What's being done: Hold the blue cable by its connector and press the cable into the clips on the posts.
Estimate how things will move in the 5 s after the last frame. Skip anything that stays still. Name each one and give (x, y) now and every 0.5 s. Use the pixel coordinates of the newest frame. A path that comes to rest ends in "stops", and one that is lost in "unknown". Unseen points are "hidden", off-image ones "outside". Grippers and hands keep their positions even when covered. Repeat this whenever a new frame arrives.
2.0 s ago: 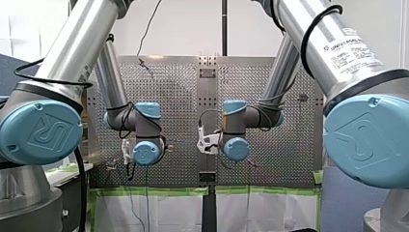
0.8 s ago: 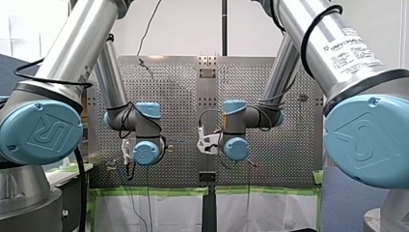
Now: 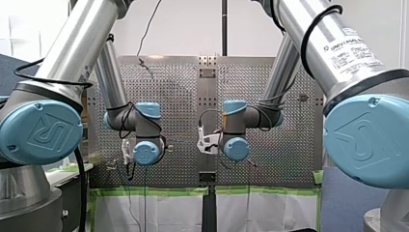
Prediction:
blue cable: (147, 178) (147, 178) (147, 178) (147, 178) (147, 178) (147, 178) (147, 178) (147, 178) (146, 179) (141, 184) (139, 183)
robot's left gripper: (161, 141) (161, 141) (161, 141) (161, 141) (161, 141) (161, 141) (161, 141) (161, 141) (161, 141) (156, 152) (155, 156)
robot's right gripper: (218, 138) (218, 138) (218, 138) (218, 138) (218, 138) (218, 138) (218, 138) (218, 137) (218, 137) (210, 145) (210, 159)

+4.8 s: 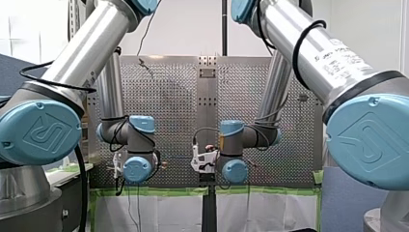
blue cable: (139, 187) (140, 178) (141, 170) (141, 161) (141, 148) (137, 138) (133, 134) (128, 131) (122, 131) stops
robot's left gripper: (155, 156) (154, 148) (152, 133) (154, 114) (153, 94) (146, 74) (137, 61) (129, 59) (130, 61) (129, 65) (128, 66)
robot's right gripper: (210, 153) (211, 156) (205, 131) (202, 109) (200, 87) (198, 75) (193, 72) (191, 57) stops

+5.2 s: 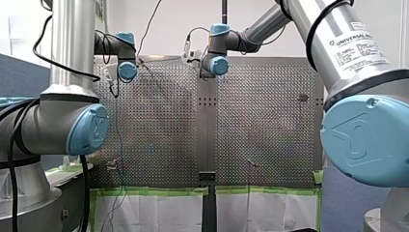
blue cable: (120, 131) (119, 133) (119, 134) (118, 133) (118, 133) (126, 132) stops
robot's left gripper: (128, 66) (125, 71) (125, 70) (124, 72) (126, 77) (134, 81) (131, 75) (132, 59) stops
robot's right gripper: (192, 57) (195, 66) (194, 74) (193, 68) (193, 68) stops

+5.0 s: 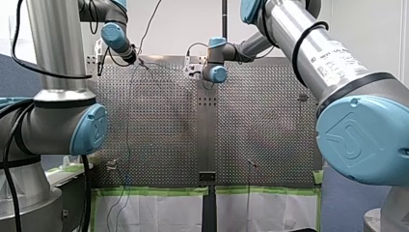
robot's left gripper: (132, 57) (135, 57) (150, 57) (153, 61) (154, 64) (153, 65) (153, 63) (154, 63) (159, 77) (168, 99) (183, 116)
robot's right gripper: (193, 71) (193, 71) (194, 72) (194, 72) (194, 72) (194, 72) (194, 72) (194, 72) (196, 81) (203, 90) (211, 100)

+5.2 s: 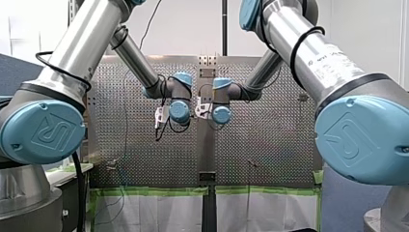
blue cable: (127, 131) (130, 134) (131, 135) (132, 137) (132, 139) (135, 139) (141, 139) (147, 137) (151, 138) (154, 138) (156, 138)
robot's left gripper: (185, 120) (179, 140) (178, 142) (179, 144) (186, 149) (194, 155) (209, 167) (221, 182) (227, 176) (235, 171) (240, 172)
robot's right gripper: (214, 109) (216, 129) (218, 138) (227, 150) (236, 173) (250, 192) (260, 180) (270, 165) (284, 169) (296, 168) (296, 166)

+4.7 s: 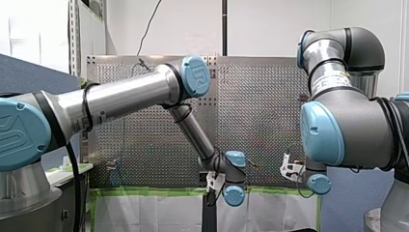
robot's left gripper: (236, 175) (242, 170) (244, 163) (244, 156) (245, 163) (248, 157) (256, 165) (252, 164) (248, 172) (248, 170) (248, 163)

